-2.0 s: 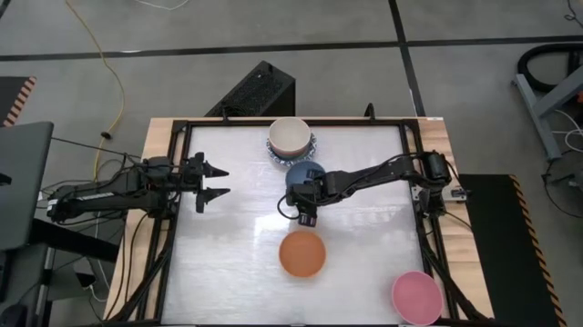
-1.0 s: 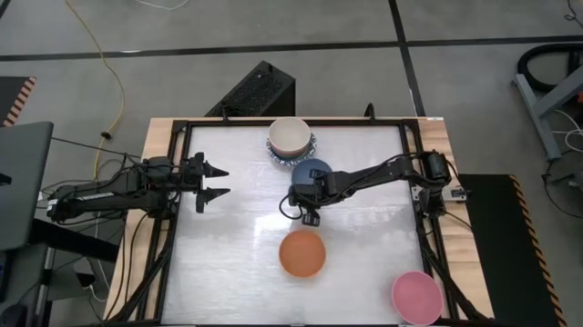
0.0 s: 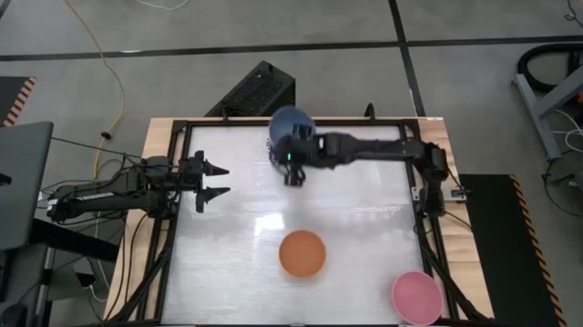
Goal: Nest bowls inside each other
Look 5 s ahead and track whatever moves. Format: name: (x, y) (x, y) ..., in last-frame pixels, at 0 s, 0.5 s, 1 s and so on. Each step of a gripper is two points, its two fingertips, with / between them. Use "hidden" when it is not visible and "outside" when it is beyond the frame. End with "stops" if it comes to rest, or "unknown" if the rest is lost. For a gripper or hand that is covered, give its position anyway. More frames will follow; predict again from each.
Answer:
blue bowl: (291, 126) (293, 104) (292, 115) (291, 123) (291, 122) (290, 126) (289, 130) stops
robot's right gripper: (286, 155)/(286, 155) (286, 126)/(286, 126) (283, 137)/(283, 137) (288, 145)/(288, 145) (287, 143)/(288, 143) (286, 148)/(287, 144) (286, 146)/(288, 137) (337, 204)/(341, 196) (370, 251)/(378, 245) (400, 285)/(410, 283) (379, 298)/(389, 296)

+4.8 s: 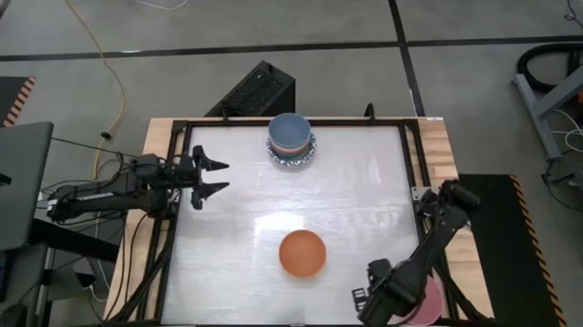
pink bowl: (417, 298) (417, 298) (417, 298) (417, 298) (405, 278) (390, 253) (368, 210) (335, 140) (300, 103) (291, 108) (293, 119)
robot's right gripper: (383, 298)/(393, 296) (382, 298)/(393, 297) (393, 287)/(403, 286) (393, 288)/(403, 287) (390, 290)/(400, 289) (388, 279)/(388, 279) (354, 219)/(354, 219) (325, 162)/(325, 162) (295, 127)/(295, 126) (292, 130)/(292, 130) (296, 140)/(296, 140)

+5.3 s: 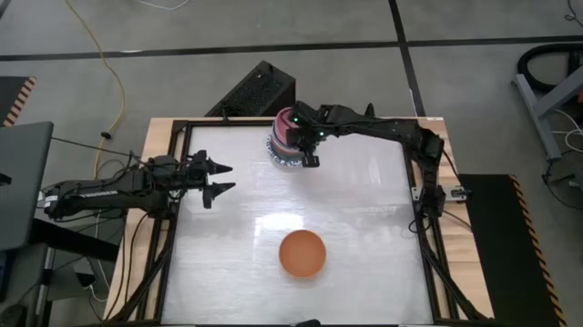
orange bowl: (302, 253) (302, 253) (302, 253) (302, 253) (302, 253) (302, 253) (302, 253) (302, 253) (302, 252) (302, 249) (287, 221)
robot's left gripper: (233, 169)/(235, 183) (233, 169)/(235, 183) (232, 170)/(235, 185) (228, 174)/(225, 191) (211, 170)/(210, 187) (213, 173)/(211, 189) (222, 176)/(220, 191) (225, 176)/(224, 191) stops
robot's right gripper: (297, 147)/(297, 147) (294, 144)/(294, 137) (287, 169)/(285, 159) (294, 209)/(289, 200) (299, 187)/(296, 180) (303, 217)/(299, 209) (296, 221)/(297, 212) (306, 227)/(310, 218) (308, 235)/(311, 226) (308, 229)/(308, 228) (301, 214)/(301, 214)

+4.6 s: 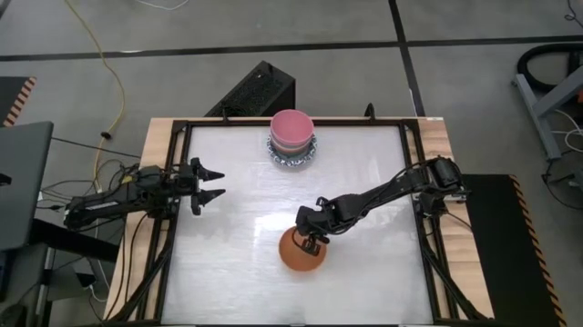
orange bowl: (302, 248) (283, 214) (274, 182) (281, 152) (288, 122) (290, 117) (291, 119) (292, 120) (291, 123) (289, 125) (286, 128)
robot's right gripper: (308, 228)/(308, 227) (296, 207)/(296, 207) (281, 147)/(281, 146) (304, 94)/(304, 94) (300, 106)/(301, 106) (304, 112)/(306, 111) (302, 111)/(306, 108) (302, 107)/(306, 104) (300, 100)/(304, 97) (294, 114)/(296, 112) (292, 113)/(295, 111)

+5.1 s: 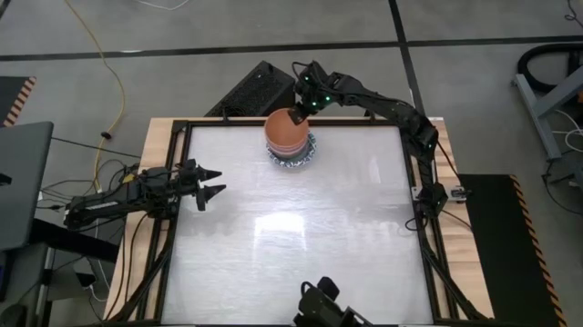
robot's left gripper: (222, 174)/(226, 186) (222, 174)/(226, 185) (222, 174)/(226, 186) (223, 171)/(226, 183) (223, 171)/(226, 182) (222, 171)/(226, 182) (221, 169)/(225, 179) (221, 169)/(225, 179) (222, 168)/(224, 179) (216, 169)/(213, 183) (218, 177)/(213, 192)
robot's right gripper: (292, 114)/(295, 112) (292, 117)/(299, 111) (294, 115)/(301, 109) (298, 103)/(303, 94) (323, 132)/(324, 120) (345, 154)/(344, 140) (358, 163)/(357, 149) (355, 176)/(354, 162) (360, 180)/(357, 166) (395, 172)/(393, 158) (372, 180)/(371, 167)

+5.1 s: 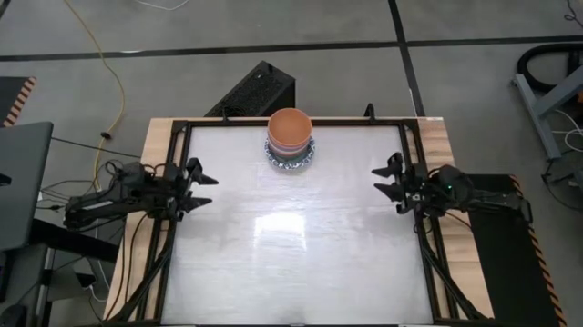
robot's left gripper: (218, 181)/(212, 197) (223, 191)/(217, 207) (225, 190)/(220, 207) (231, 188)/(228, 203) stops

